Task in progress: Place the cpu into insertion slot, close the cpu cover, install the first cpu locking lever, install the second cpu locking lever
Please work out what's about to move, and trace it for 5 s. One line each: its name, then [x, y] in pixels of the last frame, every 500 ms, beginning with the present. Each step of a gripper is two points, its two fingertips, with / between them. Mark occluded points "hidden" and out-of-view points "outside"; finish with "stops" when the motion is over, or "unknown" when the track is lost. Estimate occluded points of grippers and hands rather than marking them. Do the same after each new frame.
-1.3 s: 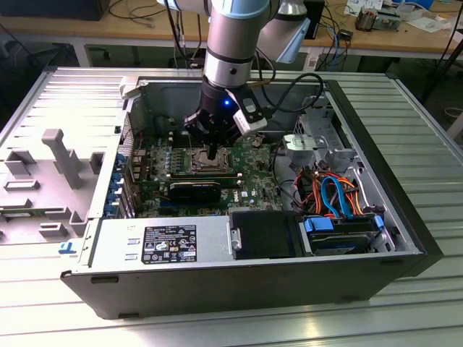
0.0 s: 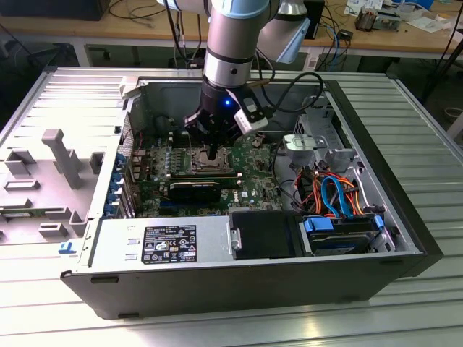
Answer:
gripper: [212, 156]/[211, 156] [212, 156]/[212, 156] [212, 156]/[212, 156] [212, 156]/[212, 156] [212, 156]/[212, 156] [212, 156]/[212, 156] [212, 157]/[212, 157] [212, 156]/[212, 156] [212, 156]/[212, 156] [217, 156]/[217, 156] [223, 156]/[222, 156]

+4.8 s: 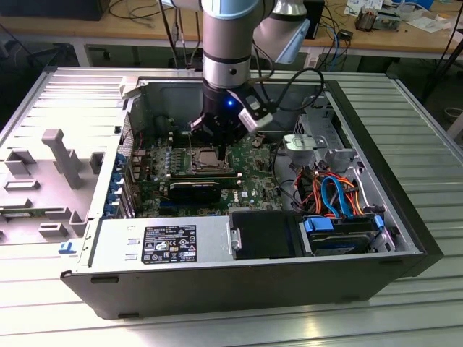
gripper: [221, 156]/[221, 156] [219, 156]/[219, 156] [205, 153]/[205, 153] [197, 152]/[197, 152] [194, 151]/[193, 151] [192, 147]/[192, 147] [189, 145]/[189, 145] [186, 140]/[186, 140] [184, 135]/[184, 136] [184, 131]/[184, 131] [184, 127]/[183, 127]

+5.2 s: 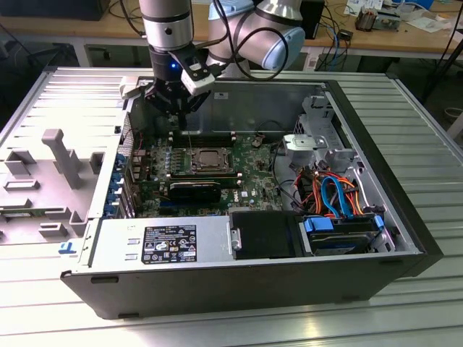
thin metal cpu locking lever: [190, 140] [191, 139] [194, 138] [197, 139] [199, 140] [202, 140] [204, 141] stops
gripper: [184, 127]/[183, 127] [185, 127]/[184, 127] [189, 127]/[188, 127] [189, 127]/[189, 127] [189, 130]/[189, 130] [191, 133]/[190, 133] [192, 135]/[191, 135] [193, 139]/[193, 139] [194, 141]/[193, 141] [197, 144]/[196, 144] [198, 144]/[197, 144]

